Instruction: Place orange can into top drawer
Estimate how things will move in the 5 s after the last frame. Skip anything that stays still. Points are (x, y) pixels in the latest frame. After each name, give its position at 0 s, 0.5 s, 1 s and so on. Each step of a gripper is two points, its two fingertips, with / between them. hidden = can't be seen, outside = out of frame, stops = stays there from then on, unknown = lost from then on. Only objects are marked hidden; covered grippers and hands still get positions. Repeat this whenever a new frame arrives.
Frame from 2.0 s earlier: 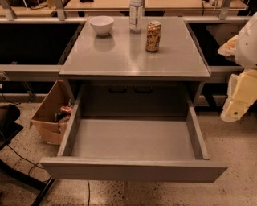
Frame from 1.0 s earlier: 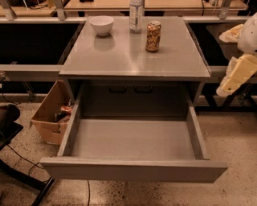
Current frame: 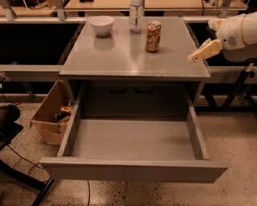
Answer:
orange can: (153, 37) (153, 37) (153, 37) (153, 37) (153, 37) (152, 37) (149, 37) (150, 32) (150, 28) (166, 9) (175, 0)
robot gripper with yellow fingers: (190, 59)/(209, 23) (185, 54)/(207, 20) (179, 51)/(201, 18) (169, 43)/(195, 16) (157, 37)/(185, 17) (145, 37)/(169, 25) (142, 34)/(150, 28) (143, 30)/(151, 24) (145, 27)/(153, 20) (156, 10)/(166, 2) outside

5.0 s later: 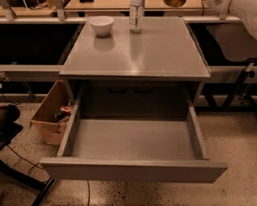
orange can: (175, 0) (169, 21) (173, 48) (181, 79) (172, 95) (155, 103) (137, 111) (128, 117) (122, 123) (122, 127) (122, 127)
robot gripper with yellow fingers: outside (157, 25)/(170, 15) (163, 46)/(176, 37) (173, 78)/(185, 69) (165, 95)/(175, 85) (148, 106)/(157, 93) (132, 116)/(138, 101) (123, 122)/(128, 106) (118, 128)/(123, 112) (118, 131)/(123, 115) (118, 131)/(123, 115)

